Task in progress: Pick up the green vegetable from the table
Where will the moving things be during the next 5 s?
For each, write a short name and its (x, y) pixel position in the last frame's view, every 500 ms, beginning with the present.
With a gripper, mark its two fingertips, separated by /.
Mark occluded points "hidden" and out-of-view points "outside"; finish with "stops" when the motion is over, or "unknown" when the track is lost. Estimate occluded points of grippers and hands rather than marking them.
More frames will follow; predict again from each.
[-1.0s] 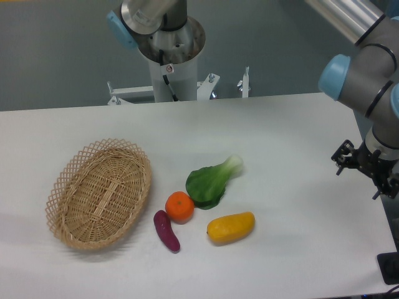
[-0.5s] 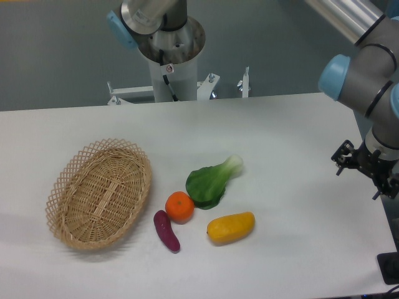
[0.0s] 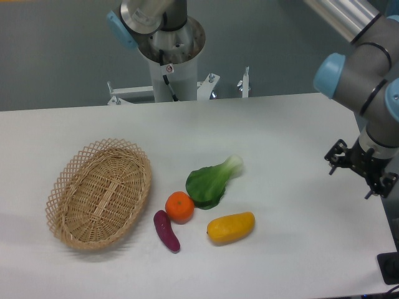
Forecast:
green bok choy: (212, 183) (212, 183) (212, 183) (212, 183) (212, 183) (213, 183) (225, 186) (245, 186) (281, 193) (317, 194) (327, 196)
gripper: (368, 195)/(335, 173) (331, 185)/(301, 164) (278, 182)/(253, 161) (245, 177)/(222, 156) (239, 178)/(219, 159) (232, 174)/(223, 165) (243, 170)/(238, 166) (262, 169)/(257, 164) (297, 174)/(291, 170) (340, 173)/(334, 169) (345, 176)/(339, 172)

